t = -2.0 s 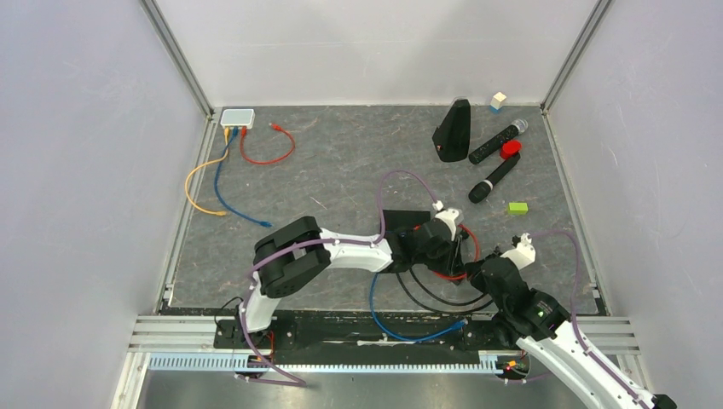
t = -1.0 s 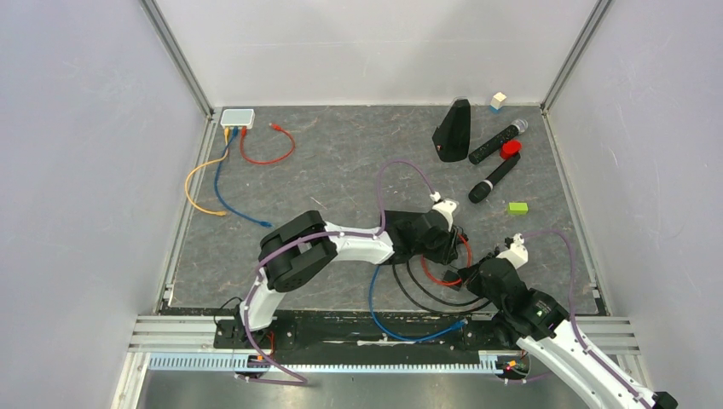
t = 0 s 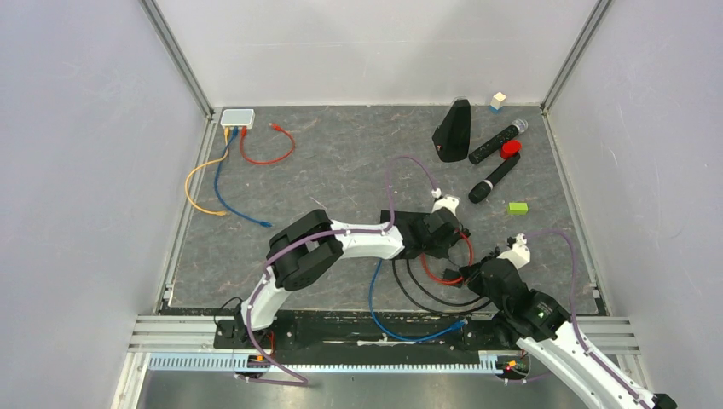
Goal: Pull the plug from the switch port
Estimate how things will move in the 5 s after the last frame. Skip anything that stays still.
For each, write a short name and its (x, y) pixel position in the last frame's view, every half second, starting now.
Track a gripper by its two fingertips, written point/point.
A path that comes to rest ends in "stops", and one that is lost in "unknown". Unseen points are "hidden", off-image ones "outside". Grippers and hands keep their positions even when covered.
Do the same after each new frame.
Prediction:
robot's left gripper: (447, 247)/(447, 247) (451, 227)/(451, 227) (436, 241)/(439, 242) (416, 226)/(434, 234) (384, 195)/(407, 209) (393, 198)/(408, 219) (398, 203)/(404, 229) (408, 203)/(409, 229) (403, 214)/(402, 240) stops
robot's right gripper: (461, 271)/(461, 271) (461, 272)/(461, 272) (455, 269)/(475, 280) (454, 236)/(474, 243) (426, 241)/(440, 242) (440, 227)/(452, 231) (447, 217)/(456, 224) (442, 214)/(450, 221) (436, 216)/(444, 223) stops

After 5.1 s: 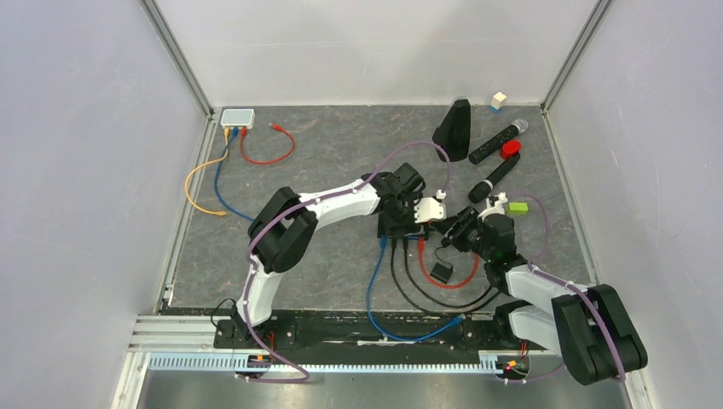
black network switch: (403, 226) (395, 231) (394, 232) stops
robot's left gripper: (401, 217)/(402, 238) (392, 223)/(394, 244) (391, 222)/(393, 243) (391, 222)/(393, 243) (389, 223)/(392, 244) stops
robot's right gripper: (432, 223)/(438, 229) (424, 226)/(430, 231) (417, 223)/(422, 226) (438, 216)/(445, 220) (435, 220)/(445, 224) (439, 214)/(459, 226) (426, 231)/(435, 243) (426, 221)/(431, 230) (426, 224)/(427, 231) (415, 224)/(416, 232) (415, 225)/(415, 231)

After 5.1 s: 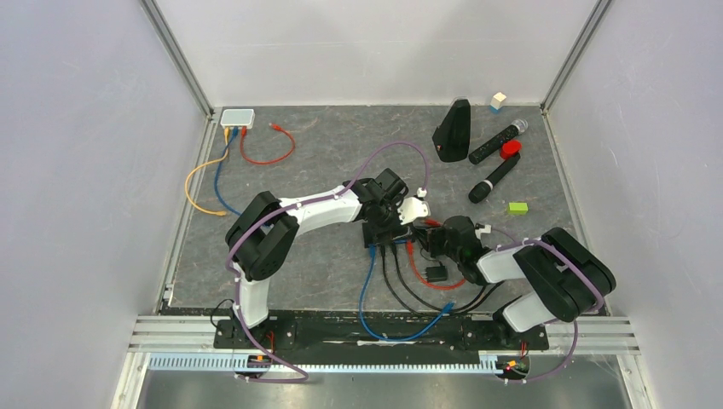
black power adapter with cord and plug: (433, 260) (433, 260) (434, 261) (436, 260) (437, 261) (438, 260) (438, 261) (439, 260) (443, 249) (446, 222) (449, 195)
robot's left gripper: (385, 223)/(389, 243) (383, 223)/(388, 243) (386, 224)/(391, 244) (386, 222)/(391, 243) (388, 223)/(393, 243) (389, 222)/(394, 242) (390, 220)/(394, 241) (386, 223)/(390, 243) (378, 222)/(384, 245) (390, 208)/(400, 231) (370, 182)/(390, 202)
robot's right gripper: (415, 228)/(415, 231) (414, 229)/(414, 229) (419, 231)/(419, 231) (420, 228)/(420, 229) (422, 229)/(422, 229) (423, 229)/(423, 229) (425, 225)/(425, 225) (431, 226)/(431, 226) (436, 211)/(436, 211) (446, 204)/(446, 204) (460, 161)/(460, 161)

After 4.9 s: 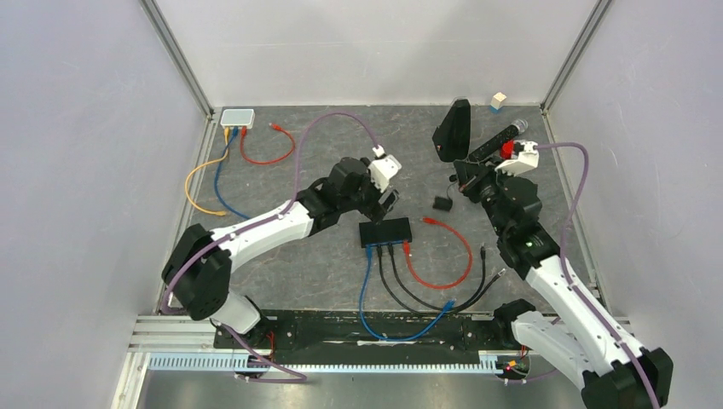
black power adapter with cord and plug: (446, 193) (475, 210) (451, 212) (438, 204) (429, 194) (440, 203) (448, 208) (447, 207) stops
robot's left gripper: (372, 185)/(391, 206) (358, 169)/(382, 185) (354, 175)/(378, 191) (351, 176)/(375, 192) (350, 176)/(374, 192) (350, 180)/(373, 196) (350, 181)/(373, 197) (346, 186)/(369, 200) (346, 186)/(369, 201) (326, 180)/(357, 191) (341, 199)/(368, 213)
robot's right gripper: (458, 161)/(458, 161) (477, 154)/(477, 154) (443, 173)/(443, 173) (415, 167)/(415, 167) (407, 183)/(407, 183) (432, 198)/(432, 198) (441, 203)/(442, 203) (409, 196)/(426, 194) (414, 190)/(433, 188) (421, 192)/(438, 192) (411, 215)/(429, 213)

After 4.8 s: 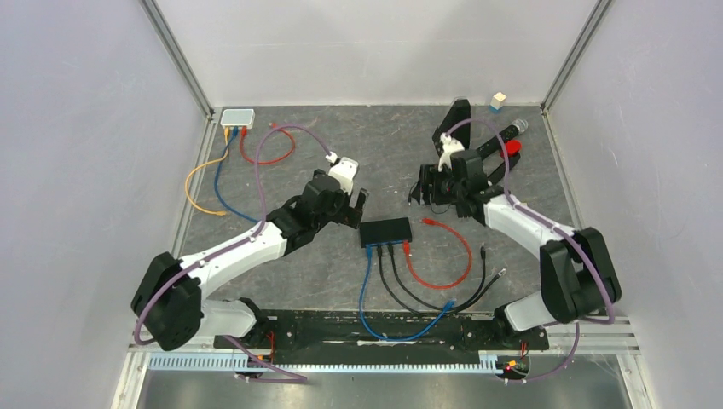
robot's left gripper: (333, 194)/(362, 207) (351, 209)/(376, 222) (349, 226)/(375, 232) (344, 220)/(369, 222) (336, 200)/(364, 201) (348, 222)/(371, 220) (359, 232)/(373, 229) (367, 228)/(373, 226) (363, 228)/(382, 223) (371, 227)/(378, 226) (368, 227)/(374, 225)
robot's right gripper: (413, 194)/(433, 192) (407, 242)/(420, 243) (403, 243)/(413, 246) (405, 244)/(419, 246) (430, 202)/(456, 203) (417, 228)/(439, 231) (402, 238)/(418, 244) (400, 239)/(411, 244) (402, 238)/(414, 244) (406, 239)/(417, 244) (413, 241)/(420, 247)

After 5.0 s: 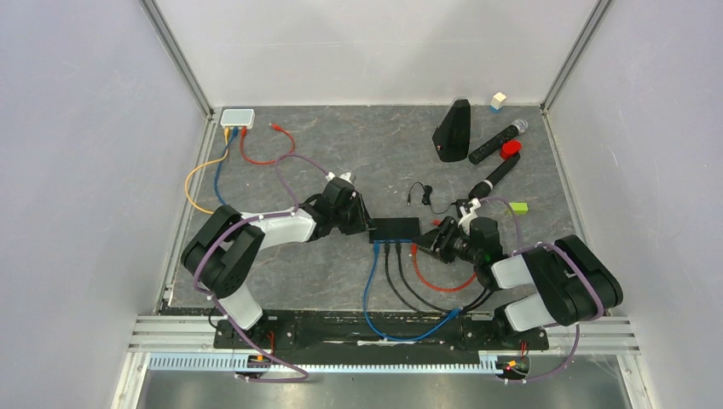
robot's right gripper: (413, 241)/(420, 247) (417, 232)/(429, 236) (408, 225)/(417, 227) (404, 222)/(417, 224) (413, 236)/(426, 241) (411, 239)/(417, 244) (414, 239)/(418, 245) stops

